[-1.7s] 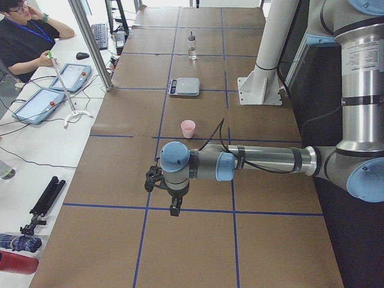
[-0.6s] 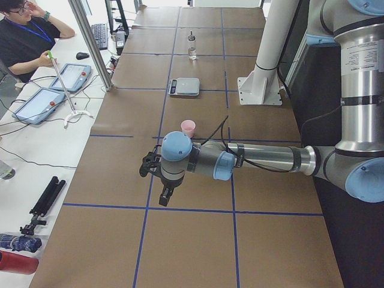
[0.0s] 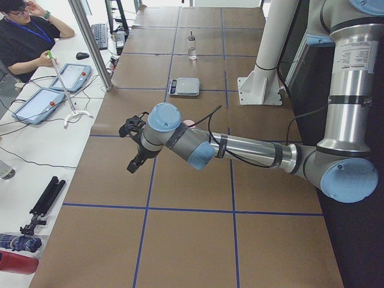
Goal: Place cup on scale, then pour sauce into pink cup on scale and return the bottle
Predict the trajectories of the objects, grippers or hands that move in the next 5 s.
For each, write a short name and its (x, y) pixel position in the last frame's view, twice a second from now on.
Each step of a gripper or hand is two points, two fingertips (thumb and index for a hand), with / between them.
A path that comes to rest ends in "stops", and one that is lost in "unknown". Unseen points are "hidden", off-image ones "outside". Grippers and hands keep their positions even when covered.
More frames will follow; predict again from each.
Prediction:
pink cup: (188, 129) (188, 129) (188, 129) (188, 129) (188, 129) (188, 129) (188, 129) (188, 127) (187, 114) (186, 102) (183, 89)
hand (person's left) on the right: (28, 9)/(26, 3) (30, 7)/(27, 2) (31, 6)/(29, 1) (31, 8)/(29, 3) (33, 6)/(31, 2) (38, 4)/(36, 0) (43, 2)/(39, 0) (47, 1)/(42, 0) (47, 2)/(43, 0) (48, 2)/(43, 0) (45, 5)/(40, 3)
robot's left gripper: (134, 170)/(149, 154) (132, 156)/(147, 142) (146, 145)/(157, 130) (166, 136)/(171, 121) (182, 133)/(183, 126) (189, 133)/(190, 127) (187, 134)/(188, 128) (187, 133)/(188, 129) (188, 129)/(189, 128) (186, 104)/(186, 104) (180, 84)/(180, 83)

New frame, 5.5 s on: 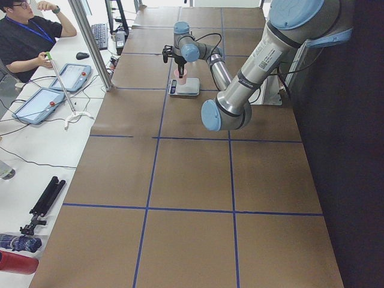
hand (person's left) on the right: (42, 9)/(37, 7) (38, 12)/(33, 9) (33, 15)/(29, 12) (31, 16)/(28, 12) (30, 18)/(26, 16) (27, 26)/(25, 28) (24, 34)/(23, 39) (24, 34)/(23, 39) (27, 25)/(23, 27) (29, 17)/(24, 14) (30, 14)/(25, 9)
robot's left gripper: (182, 78)/(182, 78) (184, 80)/(184, 80) (185, 80)/(185, 80) (186, 80)/(186, 80) (186, 82)/(186, 78) (182, 84)/(185, 73) (160, 95)/(168, 85) (129, 133)/(144, 124) (126, 156)/(142, 144) (133, 163)/(147, 150) (166, 197)/(175, 178)
robot's right gripper: (187, 6)/(185, 2) (187, 6)/(185, 2) (187, 6)/(185, 2) (187, 6)/(185, 2) (187, 6)/(185, 2) (186, 4)/(184, 0) (186, 7)/(185, 3) (189, 20)/(189, 18) (202, 28)/(202, 25) (207, 36)/(207, 31) (207, 41)/(207, 36)

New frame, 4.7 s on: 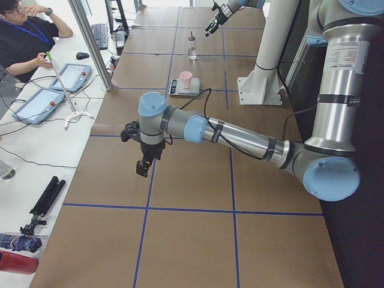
robot's left gripper: (145, 175)/(158, 160) (171, 203)/(180, 183) (172, 204)/(181, 184) (172, 203)/(180, 183) stops
robot's right gripper: (207, 38)/(207, 33) (207, 41)/(206, 36) (205, 46)/(204, 41) (204, 50)/(203, 44) (202, 54)/(201, 47) (198, 53)/(198, 46) (194, 56)/(194, 49) (192, 57)/(193, 49) (192, 56)/(192, 50) (191, 56)/(191, 51) (190, 53)/(190, 48)

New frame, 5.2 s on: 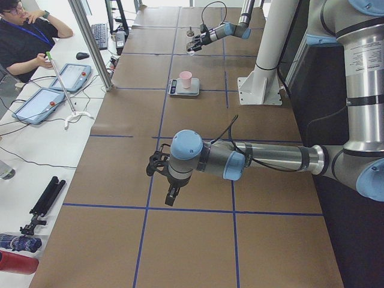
clear glass sauce bottle: (191, 43) (190, 43) (189, 44) (188, 46) (187, 48) (187, 50) (186, 51) (186, 51) (184, 52) stops
robot's left gripper: (171, 201)/(179, 181) (171, 201)/(178, 180) (169, 201)/(177, 180) (170, 202)/(178, 182) (171, 203)/(178, 183) (171, 204)/(178, 183) (171, 205)/(178, 184) (171, 207)/(178, 185) (172, 209)/(179, 187) (175, 211)/(181, 189) (176, 212)/(182, 190)
robot's right gripper: (190, 52)/(189, 47) (189, 52)/(188, 46) (188, 54)/(187, 47) (186, 57)/(185, 49) (185, 57)/(184, 48) (184, 58)/(184, 48) (185, 57)/(184, 48) (184, 56)/(183, 46) (183, 56)/(182, 47) (182, 55)/(182, 47) (180, 53)/(180, 44)

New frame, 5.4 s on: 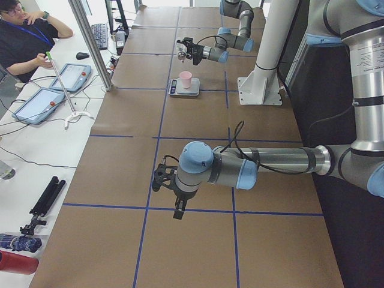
robot's right gripper: (179, 52)/(179, 44) (178, 51)/(178, 43) (177, 51)/(177, 43) (177, 50)/(177, 42) (176, 49)/(176, 41) (175, 49)/(176, 41) (175, 48)/(175, 40) (175, 48)/(175, 40) (176, 50)/(176, 41) (179, 54)/(179, 45) (183, 61)/(183, 52)

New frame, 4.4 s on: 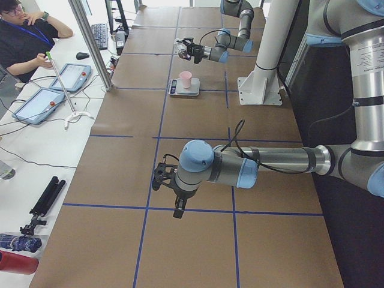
clear glass sauce bottle: (182, 50) (185, 53) (188, 51) (191, 47) (193, 43) (194, 42) (193, 43) (192, 44) stops
robot's left gripper: (177, 213)/(183, 190) (177, 213)/(182, 191) (177, 213)/(182, 190) (176, 212)/(182, 189) (175, 210)/(181, 187) (175, 207)/(182, 185) (175, 205)/(181, 183) stops
robot's right gripper: (178, 53)/(179, 44) (183, 60)/(182, 50) (187, 60)/(186, 51) (191, 56)/(189, 49) (193, 52)/(191, 47) (193, 53)/(191, 49) stops

